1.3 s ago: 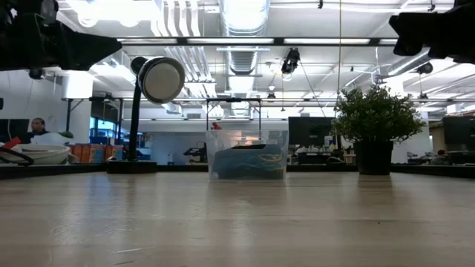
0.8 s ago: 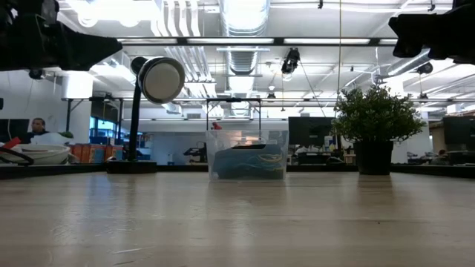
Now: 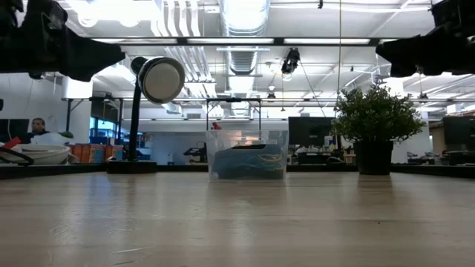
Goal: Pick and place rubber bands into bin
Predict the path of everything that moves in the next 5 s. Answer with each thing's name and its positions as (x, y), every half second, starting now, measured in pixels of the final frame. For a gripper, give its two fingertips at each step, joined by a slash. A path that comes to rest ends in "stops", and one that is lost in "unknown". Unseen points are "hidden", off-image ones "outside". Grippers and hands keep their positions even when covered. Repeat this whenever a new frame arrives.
robot's left gripper: (124, 61)/(120, 58) (122, 72)/(116, 71) (111, 64)/(100, 63) (112, 70)/(100, 69) stops
robot's right gripper: (382, 48)/(376, 50) (384, 55)/(379, 57) (393, 50)/(387, 52) (394, 57)/(387, 59) stops

